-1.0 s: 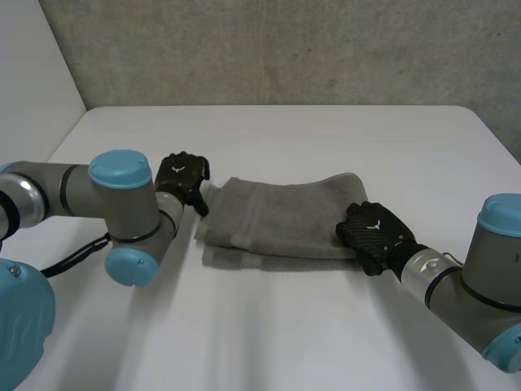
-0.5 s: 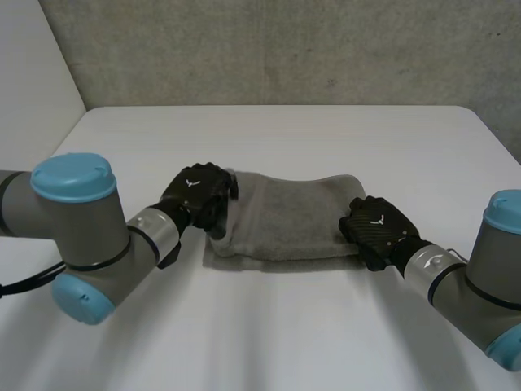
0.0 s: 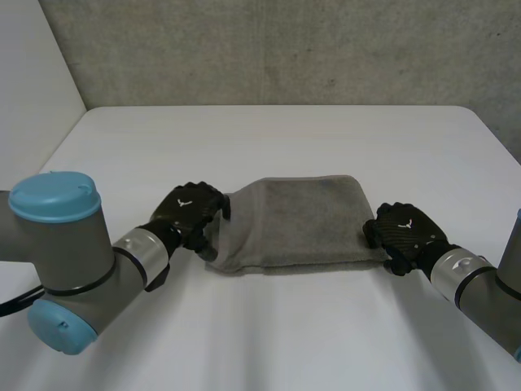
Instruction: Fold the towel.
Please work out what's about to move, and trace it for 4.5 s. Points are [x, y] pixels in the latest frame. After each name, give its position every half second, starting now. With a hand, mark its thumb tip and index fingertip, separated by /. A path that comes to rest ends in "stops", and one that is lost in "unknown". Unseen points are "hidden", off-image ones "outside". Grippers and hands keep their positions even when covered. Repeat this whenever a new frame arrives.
gray towel: [293, 225] [293, 226] [293, 226] [293, 226] [309, 231] [291, 236] [281, 240] [271, 244] stops
left black-gloved robot hand: [212, 257]/[227, 217] [194, 243]/[206, 198] [176, 229]/[184, 179] [169, 226]/[177, 174] [167, 231]/[174, 178] [165, 222]/[172, 166] [177, 198]/[177, 139] [188, 175]/[183, 112] [219, 229]/[221, 169] [237, 261]/[243, 204]
right black-gloved robot hand: [388, 264]/[370, 243] [388, 265]/[370, 239] [388, 266]/[370, 235] [388, 274]/[372, 244] [405, 257]/[392, 241] [293, 232]/[278, 215] [301, 266]/[269, 222] [309, 300]/[260, 228] [311, 278]/[281, 213] [312, 265]/[293, 204]

